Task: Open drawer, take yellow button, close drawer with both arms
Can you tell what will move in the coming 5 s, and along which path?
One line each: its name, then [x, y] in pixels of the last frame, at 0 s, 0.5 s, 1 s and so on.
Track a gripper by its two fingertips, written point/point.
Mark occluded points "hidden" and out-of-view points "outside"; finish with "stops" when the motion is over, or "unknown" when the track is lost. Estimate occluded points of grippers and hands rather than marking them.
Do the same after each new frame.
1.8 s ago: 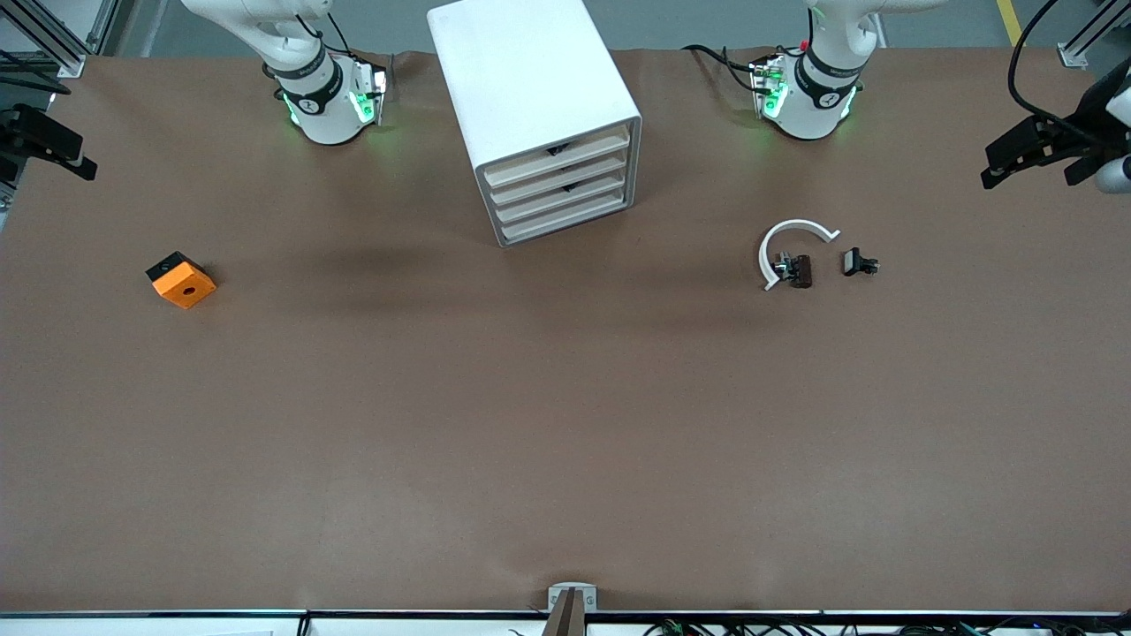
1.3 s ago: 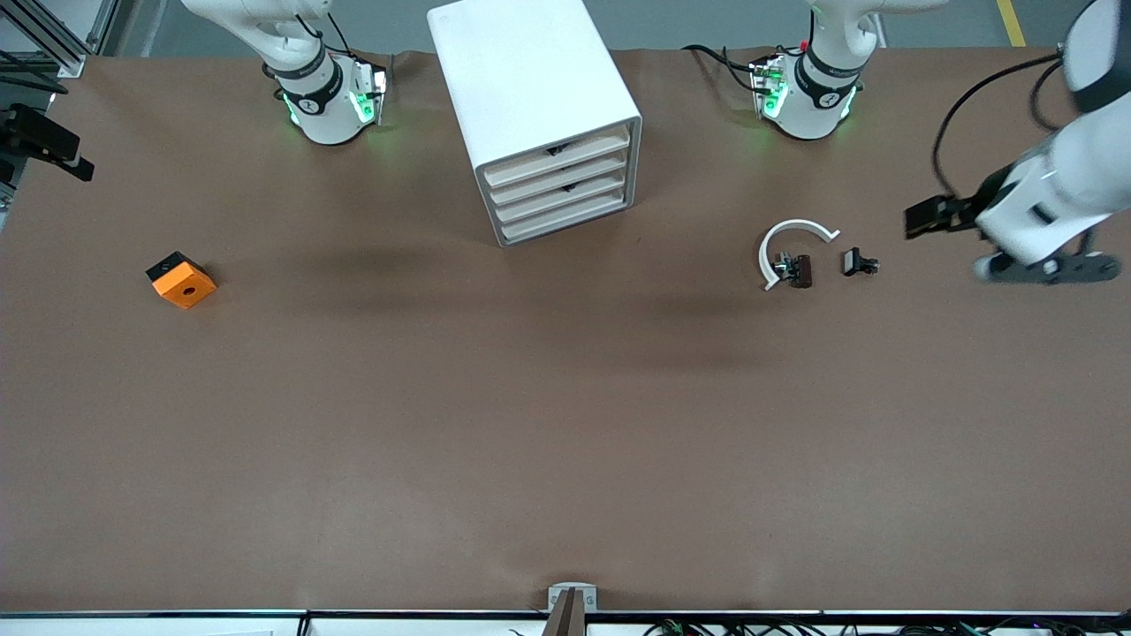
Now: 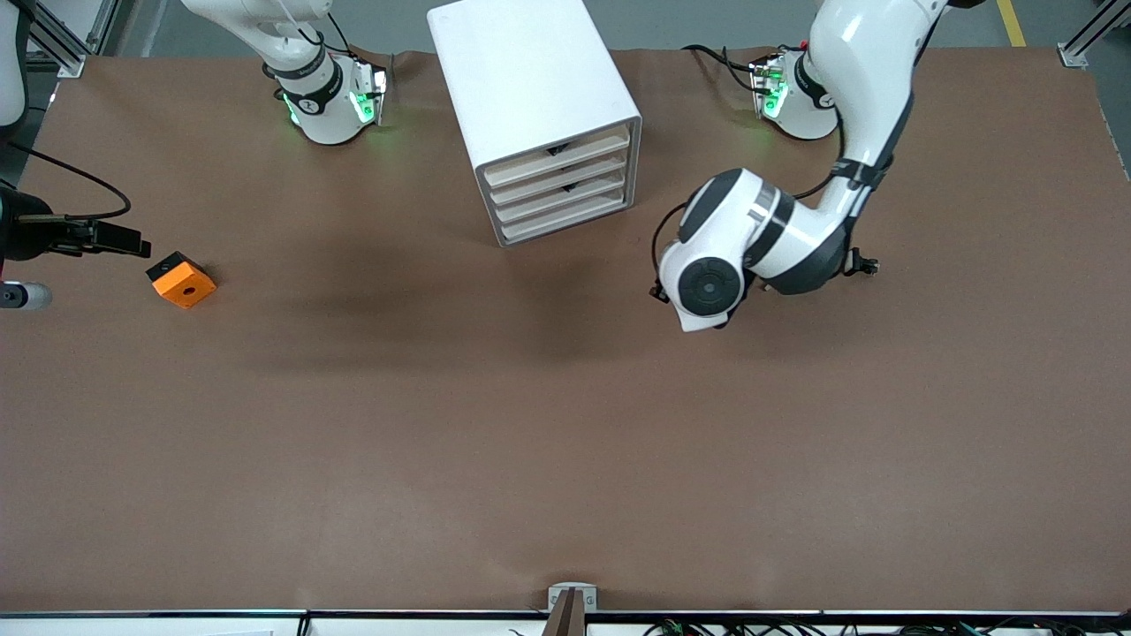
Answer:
white cabinet drawer: [557, 154] [557, 154] [557, 154] [557, 154] [557, 154] [557, 154] [562, 169] [571, 191] stops
robot's left gripper: [665, 274]/[691, 230] [632, 247]/[631, 200] [610, 220]/[604, 177] [599, 194]/[594, 157] [584, 175]/[581, 145] [577, 155]/[576, 146] [591, 181]/[590, 175] [616, 225]/[614, 217] [637, 266]/[629, 229] [692, 315]/[684, 262] [769, 312]/[785, 250]
robot's right gripper: [84, 249]/[147, 250] [86, 249]/[149, 252] [104, 247]/[167, 257] [146, 243]/[208, 258] [159, 241]/[221, 258] [164, 236]/[224, 254] [153, 222]/[211, 245] [182, 200]/[248, 218] [253, 205]/[310, 233] [379, 229]/[429, 265] [482, 206]/[530, 240]

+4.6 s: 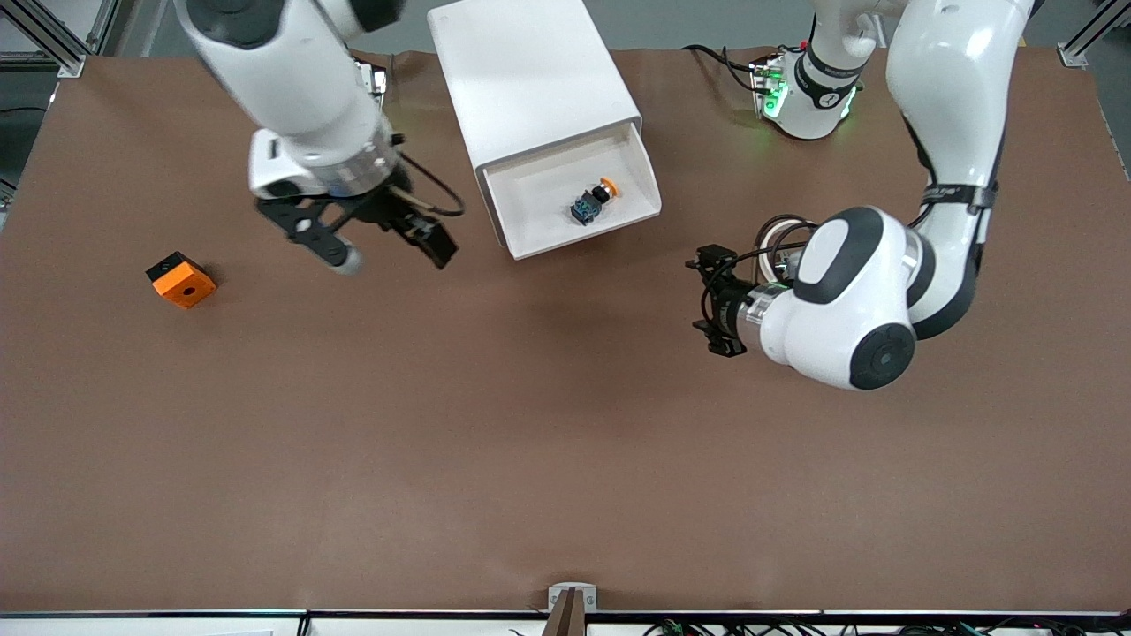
yellow-capped push button: [594, 200] [594, 200] [594, 200] [594, 200] [594, 200] [594, 200] [594, 200] [572, 204] [437, 232] [301, 260] [219, 288]
robot's left gripper: [699, 319]/[692, 264] [777, 309]/[796, 248] [806, 279]/[849, 230] [817, 269]/[872, 236] [822, 259]/[881, 236] [809, 266]/[869, 253] [783, 267]/[842, 258] [743, 272]/[799, 265] [696, 281]/[747, 267] [629, 263]/[677, 247] [590, 228]/[636, 211]
robot's right gripper: [395, 227]/[446, 262] [493, 201]/[541, 235] [556, 192]/[599, 225] [558, 200]/[600, 232] [557, 201]/[597, 232] [564, 195]/[602, 224] [575, 204]/[593, 218] [576, 204]/[594, 217] [511, 200]/[533, 214] [283, 258]/[311, 266] [197, 308]/[220, 311]

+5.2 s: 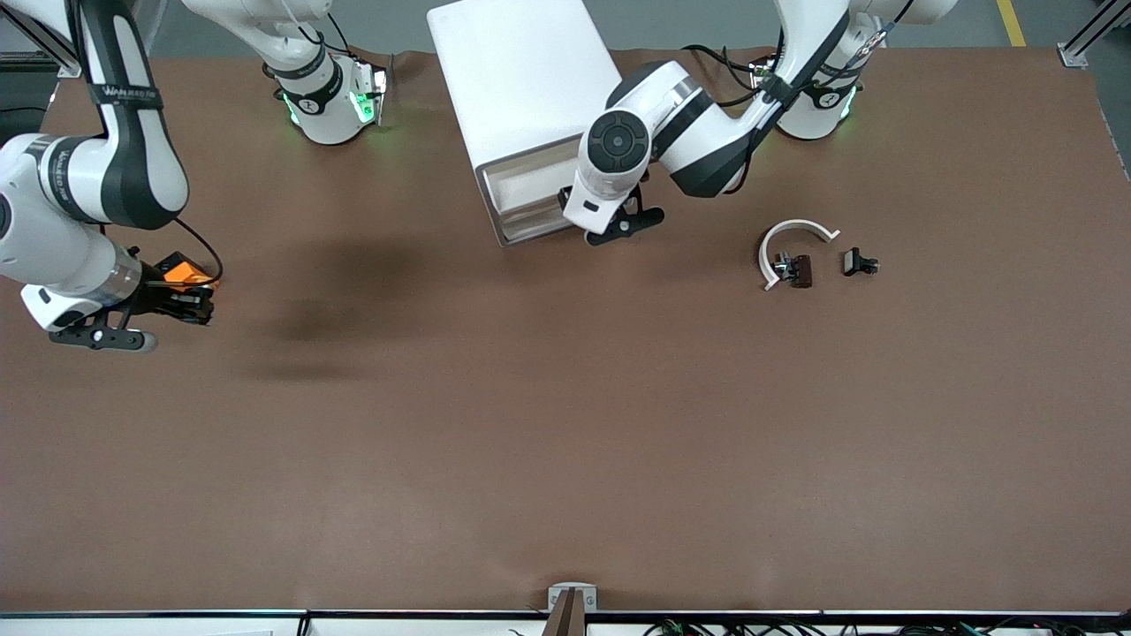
yellow-capped push button: [198, 302] [188, 337] [199, 359] [207, 369] stops
robot's left gripper: [579, 201]/[625, 184] [563, 176]/[608, 158] [560, 172]/[604, 155] [579, 205]/[623, 184] [631, 266]/[678, 239] [719, 312]/[764, 274] [818, 306]/[866, 264] [930, 273]/[992, 240] [976, 239]/[1055, 226] [981, 192]/[1060, 185] [968, 176]/[1046, 174]
robot's right gripper: [183, 313]/[206, 315] [172, 350]/[193, 351] [177, 373]/[198, 373] [191, 381]/[213, 382] [159, 362]/[207, 362] [66, 280]/[124, 281] [36, 224]/[97, 227] [5, 186]/[76, 186] outside/[70, 183] [11, 161]/[87, 159] [32, 151]/[108, 149]

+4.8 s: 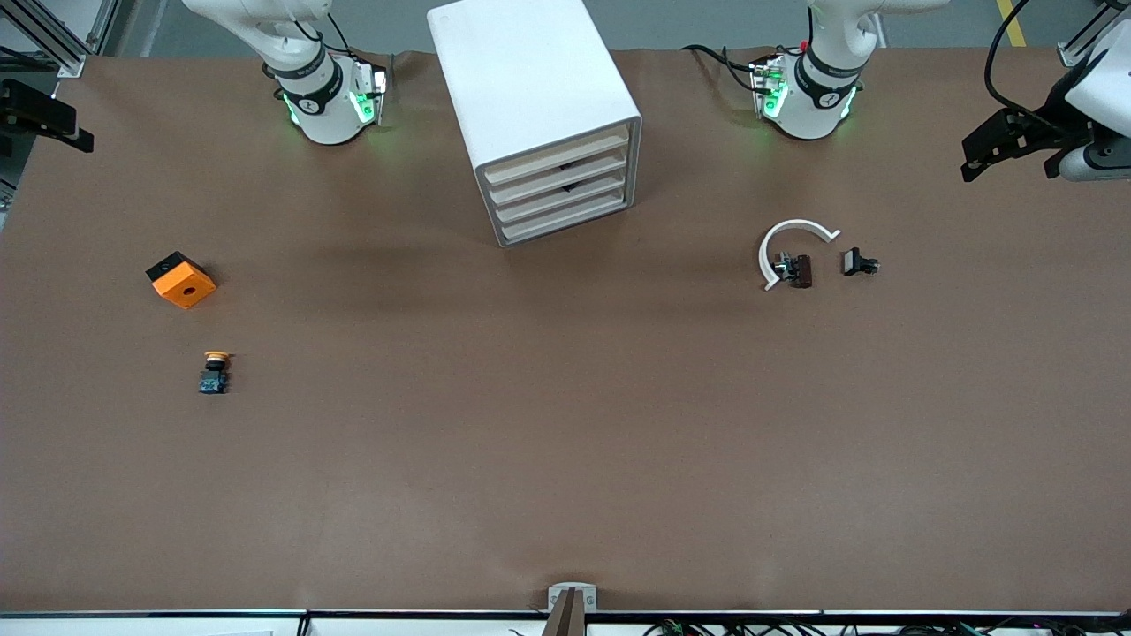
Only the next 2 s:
robot's left gripper: [968, 175]/[1045, 171] [967, 178]/[1045, 178] [971, 188]/[1050, 188] stops
robot's right gripper: [16, 149]/[92, 145] [42, 160]/[116, 161] [67, 163]/[137, 165] [57, 177]/[128, 178] [53, 183]/[125, 185]

